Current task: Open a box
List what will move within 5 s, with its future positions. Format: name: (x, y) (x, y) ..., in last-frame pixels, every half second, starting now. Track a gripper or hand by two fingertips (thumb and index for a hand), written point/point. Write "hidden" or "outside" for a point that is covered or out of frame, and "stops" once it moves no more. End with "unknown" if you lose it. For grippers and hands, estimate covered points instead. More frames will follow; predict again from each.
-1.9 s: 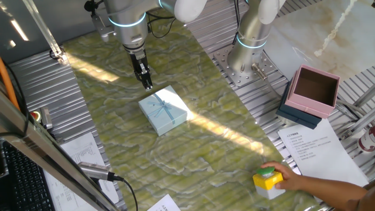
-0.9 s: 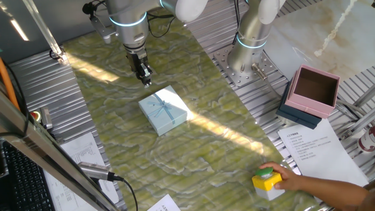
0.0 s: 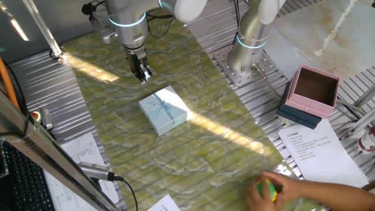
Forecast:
yellow switch box with green button: (265, 190) (209, 209) hidden hidden hidden hidden hidden hidden hidden hidden hidden
orange toy fruit: hidden hidden hidden hidden hidden hidden (274, 175) (273, 174) (273, 173) (272, 172) (272, 167)
hand on the left: (280, 197)/(264, 181) (216, 210)/(204, 203) outside outside outside outside (278, 177)/(269, 162) (277, 176)/(268, 162) (276, 175)/(267, 162) (276, 173)/(267, 161) (276, 168)/(265, 157)
hand on the right: (277, 200)/(263, 173) (271, 194)/(257, 170) (270, 190)/(257, 168) (267, 192)/(257, 178) (271, 191)/(261, 178) (279, 189)/(268, 170) (285, 186)/(274, 164) (283, 183)/(271, 162) (281, 181)/(269, 161) (279, 178)/(267, 159) (279, 175)/(268, 156)
gripper: (142, 81)/(142, 81) (142, 81)/(142, 81) (142, 81)/(142, 81) (142, 81)/(142, 81) (142, 81)/(142, 81) (141, 81)/(141, 81) (141, 82)/(141, 82) (143, 86)/(143, 86) (149, 93)/(149, 93) (153, 102)/(153, 102) (157, 104)/(156, 103)

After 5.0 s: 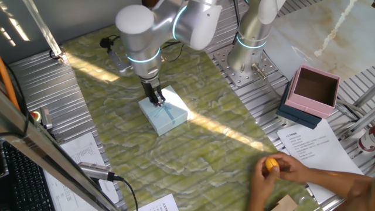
hand on the left: (276, 168)/(265, 157) (277, 168)/(267, 158) (277, 169)/(267, 159) (277, 169)/(267, 159) (277, 168)/(267, 158) (276, 168)/(267, 158) (271, 168)/(265, 158) (267, 167)/(264, 158) stops
gripper: (156, 104)/(156, 103) (160, 107)/(155, 100) (160, 107)/(155, 100) (160, 107)/(154, 100) (161, 106)/(155, 100) (171, 108)/(164, 99) (171, 109)/(163, 98) (171, 107)/(162, 97) (169, 107)/(163, 99) (167, 103)/(166, 102) (167, 101)/(167, 101)

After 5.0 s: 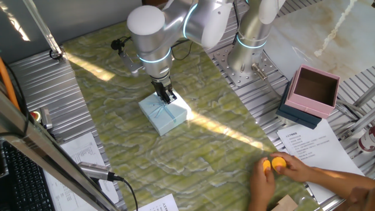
light blue box lid with ribbon: (164, 107) (165, 106) (165, 105) (165, 103) (162, 105) (162, 110) (163, 115) (163, 116) (163, 117) (172, 125) (179, 132)
hand on the left: (268, 169)/(265, 158) (270, 171)/(265, 158) (268, 169)/(264, 157) (271, 169)/(265, 154) (275, 170)/(268, 156) stops
hand on the right: (278, 168)/(270, 155) (274, 172)/(265, 154) (277, 174)/(265, 156) (278, 174)/(267, 154) (278, 174)/(269, 155) stops
gripper: (167, 101)/(167, 101) (167, 100)/(167, 100) (168, 97)/(168, 97) (168, 95)/(168, 95) (165, 98)/(165, 98) (163, 105)/(163, 105) (166, 110)/(166, 110) (167, 110)/(167, 110) (167, 110)/(167, 110) (175, 119)/(175, 119) (183, 127)/(183, 127)

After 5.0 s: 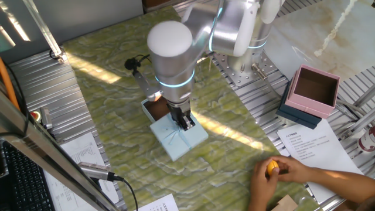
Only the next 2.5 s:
light blue box lid with ribbon: (179, 132) (180, 137) (180, 138) (180, 138) (180, 142) (180, 145)
gripper: (183, 127)/(183, 127) (185, 132)/(185, 132) (185, 133)/(185, 133) (185, 133)/(185, 133) (185, 134)/(185, 134) (186, 136)/(183, 133)

